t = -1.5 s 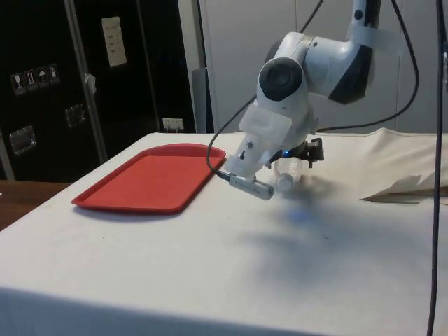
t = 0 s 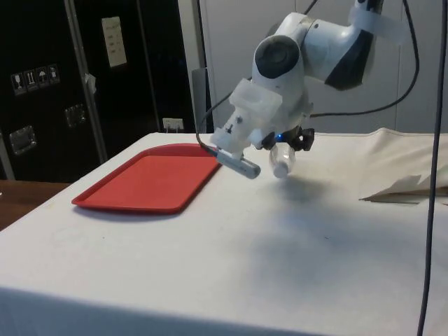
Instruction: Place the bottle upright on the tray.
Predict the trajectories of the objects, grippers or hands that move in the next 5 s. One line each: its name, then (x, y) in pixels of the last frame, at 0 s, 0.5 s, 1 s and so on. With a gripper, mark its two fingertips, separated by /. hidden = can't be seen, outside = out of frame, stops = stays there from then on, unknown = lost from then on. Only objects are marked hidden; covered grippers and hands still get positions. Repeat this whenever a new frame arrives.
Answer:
clear plastic water bottle: (283, 156) (277, 149) (270, 142) (264, 137) (259, 136) (253, 135) (247, 129) (241, 108) (234, 83) (221, 63) (201, 47)
black two-finger gripper: (272, 151)/(294, 153) (265, 145)/(288, 147) (259, 139)/(282, 142) (253, 135)/(276, 139) (247, 135)/(269, 140) (240, 135)/(262, 140) (234, 131)/(254, 138) (228, 111)/(246, 118) (221, 85)/(239, 93) (208, 64)/(224, 72) (190, 47)/(204, 56)

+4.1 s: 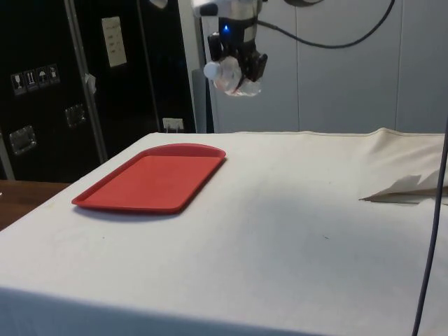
clear plastic water bottle: (233, 78) (218, 60) (197, 43) (182, 36) (175, 38) (169, 41) (162, 43) (155, 46) (150, 48) (148, 53) (148, 58)
black two-finger gripper: (220, 79)/(237, 87) (205, 60)/(221, 69) (186, 44)/(200, 52) (173, 37)/(186, 45) (168, 39)/(178, 46) (162, 41)/(171, 48) (157, 43)/(163, 50) (152, 47)/(154, 52) (148, 49)/(147, 55) (147, 55)/(145, 60) (146, 59)/(143, 64)

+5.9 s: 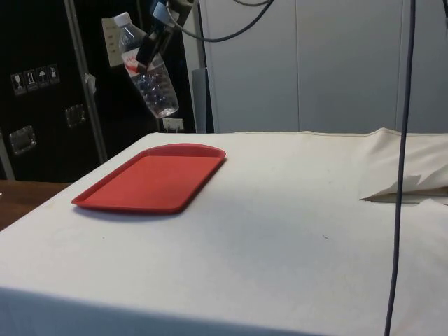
clear plastic water bottle: (147, 68) (148, 73) (148, 76) (149, 76) (153, 83) (152, 93) (150, 103) (150, 109) (149, 114) (147, 112) (144, 115)
black two-finger gripper: (145, 66)/(141, 71) (146, 71)/(141, 76) (146, 74)/(141, 80) (146, 74)/(141, 79) (149, 82)/(144, 87) (147, 91)/(142, 97) (145, 101)/(139, 106) (144, 106)/(137, 112) (143, 110)/(135, 116) (141, 108)/(132, 114) (139, 109)/(129, 115)

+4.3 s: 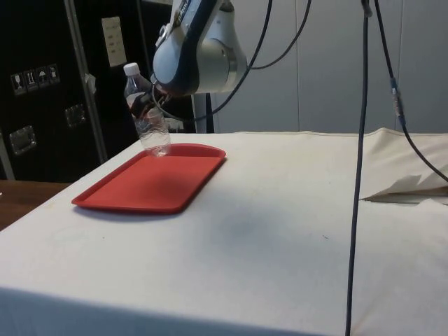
clear plastic water bottle: (147, 111) (146, 113) (144, 117) (144, 120) (145, 127) (147, 131) (147, 132) stops
black two-finger gripper: (141, 107)/(133, 113) (140, 109)/(130, 114) (139, 111)/(128, 116) (140, 114)/(126, 119) (142, 119)/(128, 125) (145, 123)/(130, 129) (146, 125)/(130, 130) (146, 126)/(131, 132) (147, 127)/(131, 133) (148, 126)/(130, 132) (148, 121)/(126, 127)

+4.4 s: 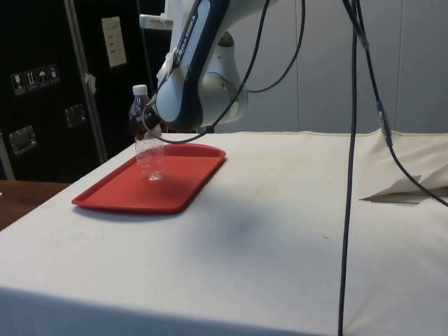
black two-finger gripper: (148, 127)/(130, 133) (148, 121)/(126, 128) (148, 116)/(122, 123) (148, 111)/(118, 118) (143, 96)/(113, 101) (136, 81)/(107, 86) (130, 67)/(101, 70) (125, 55)/(94, 55) (120, 46)/(90, 46) (116, 38)/(87, 39) (114, 32)/(87, 34)

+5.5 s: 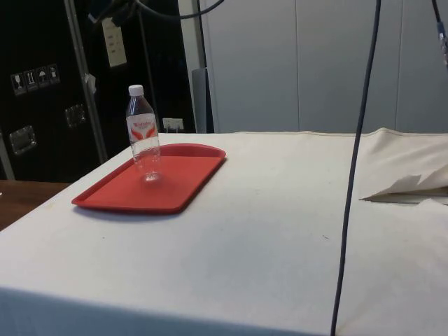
black two-finger gripper: (115, 26)/(90, 28) (119, 28)/(95, 31) (120, 33)/(96, 35) (124, 38)/(100, 39) (129, 43)/(109, 45) (136, 49)/(122, 53) (144, 54)/(135, 59) (152, 58)/(147, 63) (157, 54)/(155, 59) (159, 45)/(156, 48) (158, 39)/(156, 41)

